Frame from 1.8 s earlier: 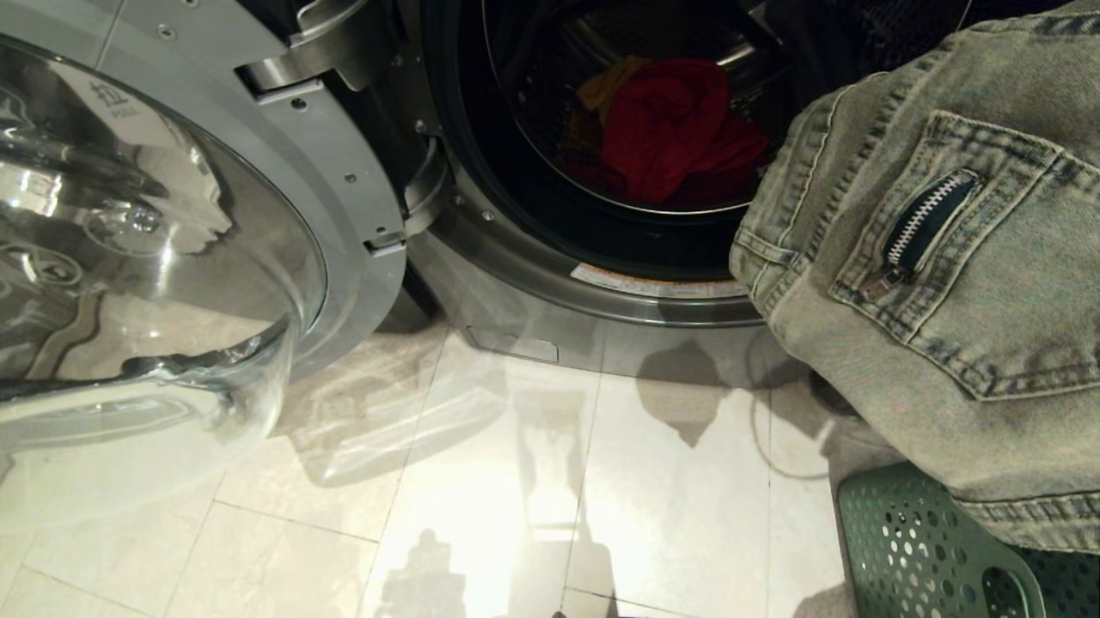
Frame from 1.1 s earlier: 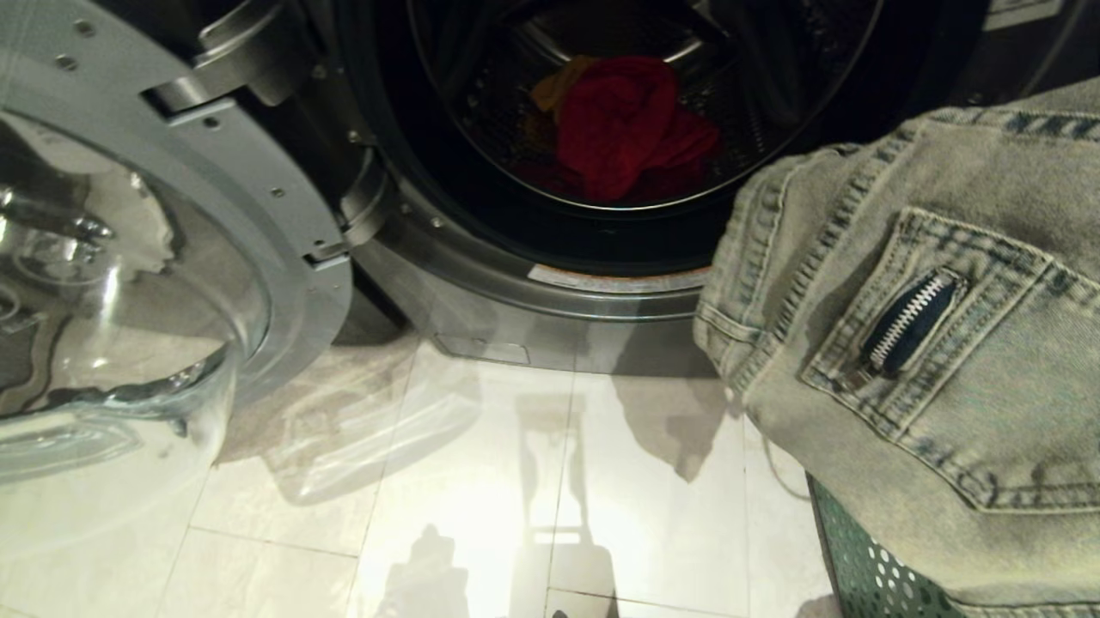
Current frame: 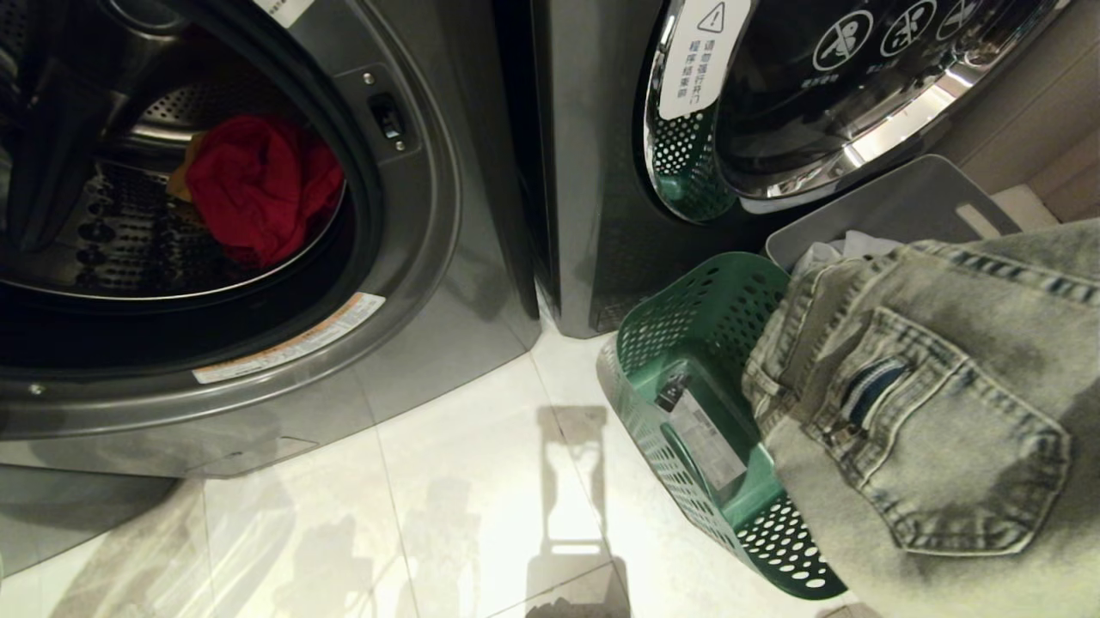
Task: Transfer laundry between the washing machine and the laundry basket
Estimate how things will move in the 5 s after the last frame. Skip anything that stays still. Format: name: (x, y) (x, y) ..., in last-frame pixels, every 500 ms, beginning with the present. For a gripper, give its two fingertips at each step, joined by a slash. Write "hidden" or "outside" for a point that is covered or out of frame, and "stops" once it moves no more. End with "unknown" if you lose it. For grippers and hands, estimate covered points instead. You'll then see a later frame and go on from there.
faded denim shorts: (945, 429) (890, 466) (876, 456) (867, 401) (842, 439) (844, 412) (845, 385) (842, 363) (778, 379) (722, 397) (722, 397)
robot gripper: outside outside outside outside (1019, 331)/(1026, 319) (1004, 314)/(1010, 302) (988, 298)/(994, 286) (970, 283)/(975, 271) (938, 292)/(973, 271) (956, 349)/(1035, 316) outside

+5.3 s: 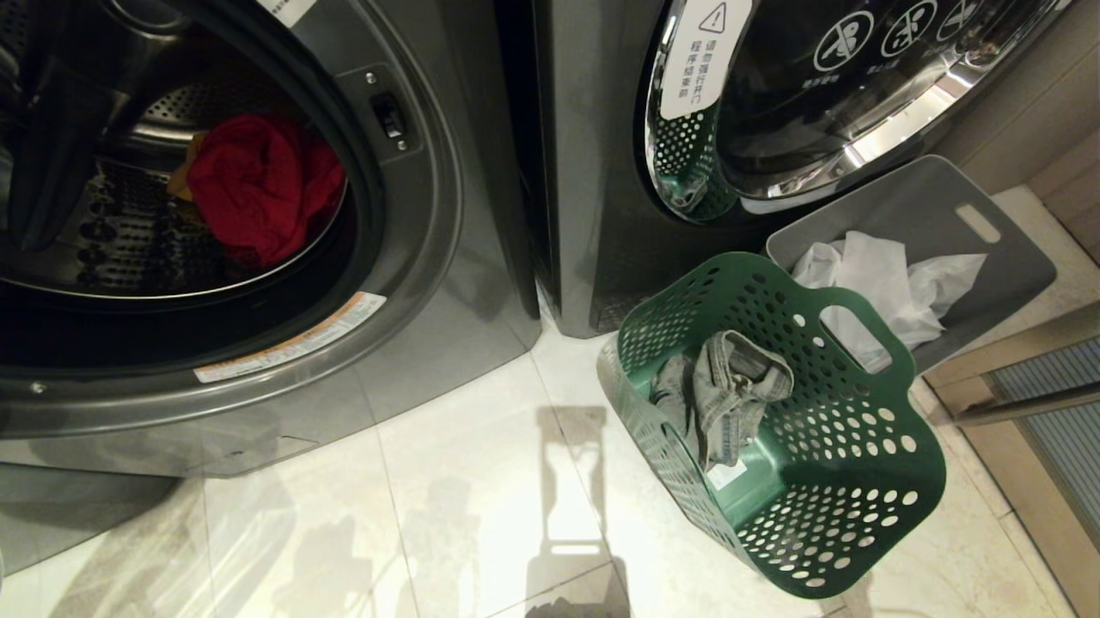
faded denim shorts: (722, 397) (722, 397) (722, 397) (778, 416) (833, 436) (885, 455) hidden hidden hidden hidden hidden
red garment: (261, 185) (261, 185) (261, 185) (337, 168) (414, 151) (499, 137) (705, 153) (868, 170) (925, 184) stops

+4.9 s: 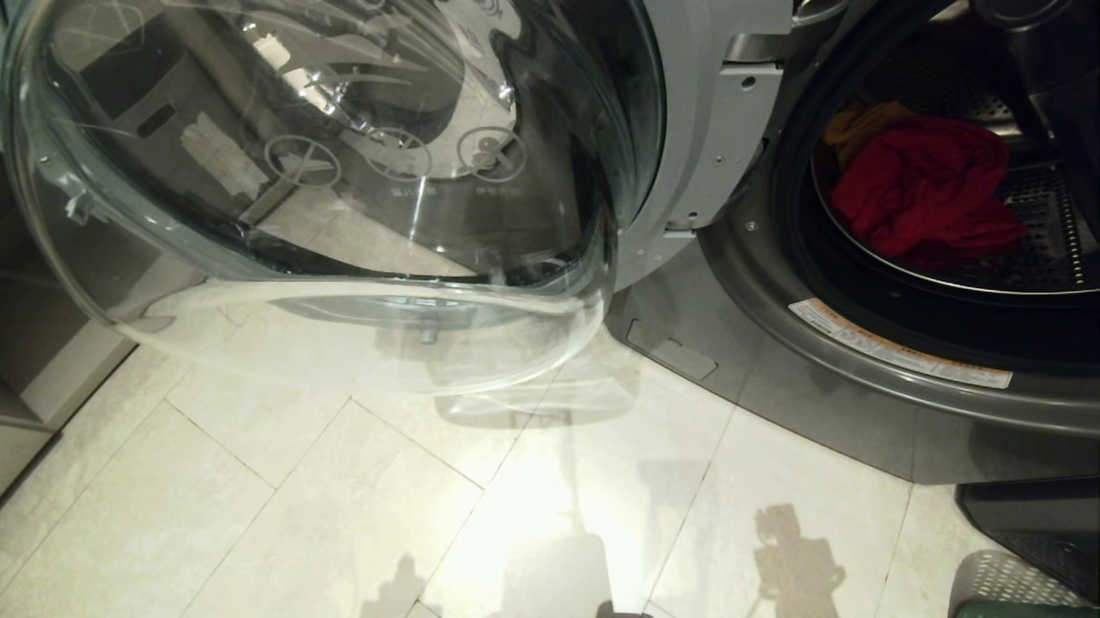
red garment: (925, 184) (929, 197) (933, 209) stops
robot gripper: outside outside outside outside (978, 398)/(1044, 329) (884, 303)/(981, 226) (881, 257)/(972, 187) (874, 223)/(955, 164) (874, 208)/(948, 159) (892, 211)/(954, 168) (907, 216)/(942, 189)

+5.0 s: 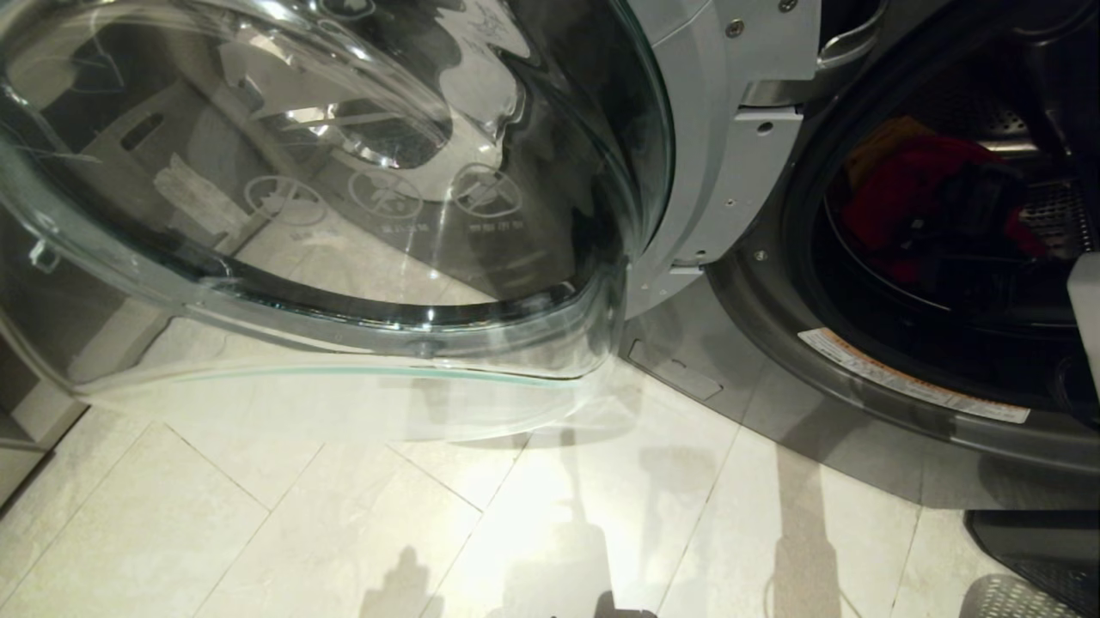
red garment: (933, 209) (933, 209) (933, 209) (919, 191) (919, 175) (954, 183) (989, 226) (1012, 320) (1002, 360) (996, 370) (980, 447)
robot gripper: (907, 216)/(942, 189) (916, 210)/(931, 197) (916, 209)/(930, 197) (944, 164)/(956, 154) (976, 105)/(988, 94) outside outside outside outside outside outside

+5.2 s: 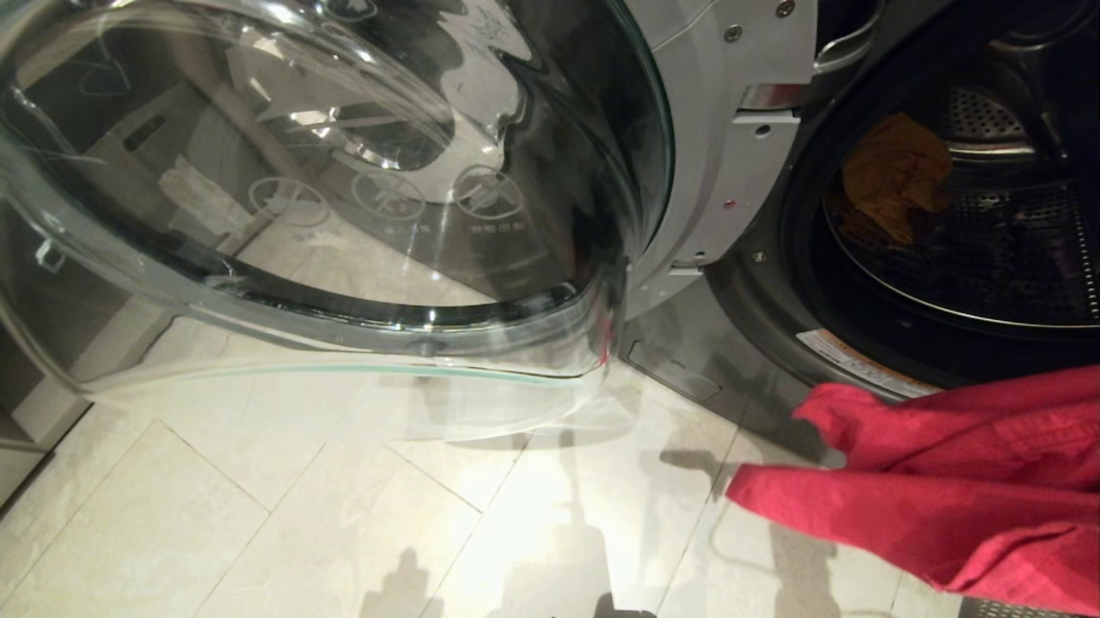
faded denim shorts: hidden hidden hidden (773, 421) (763, 417) (750, 412) (739, 409) (739, 409) hidden hidden hidden
red garment: (971, 486) (939, 506) (971, 494) (935, 451) (923, 450) (917, 459) (898, 460) (802, 412) (727, 433) stops
robot gripper: outside outside outside outside outside outside outside (1017, 297)/(1090, 263) (964, 345)/(1057, 304) (911, 435)/(984, 402) (914, 449)/(964, 424)

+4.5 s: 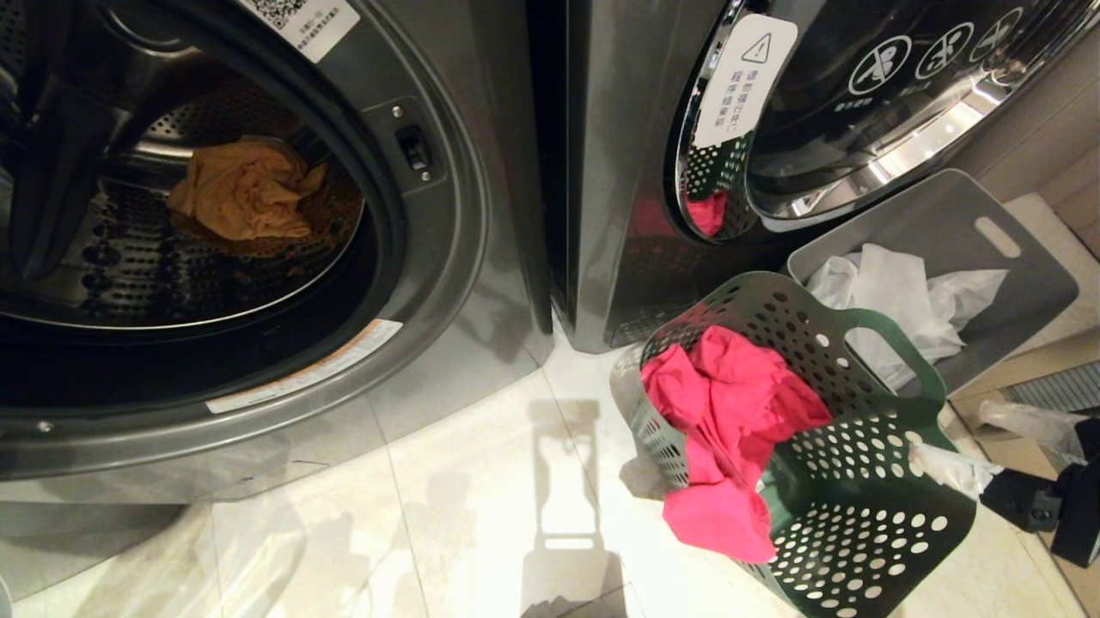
red garment: (727, 433) (727, 433) (727, 433) (744, 439) (793, 458) (880, 495) (1010, 550) (1028, 558) (1029, 560) (1032, 565) (1034, 569)
robot gripper: (907, 441)/(980, 409) (915, 450)/(963, 425) (922, 458)/(946, 442) (931, 468)/(939, 457) (944, 481)/(951, 469) (953, 491)/(960, 480) (960, 499)/(967, 488) (953, 505)/(960, 494) (947, 513)/(954, 501) (946, 520)/(953, 508) (945, 526)/(952, 514)

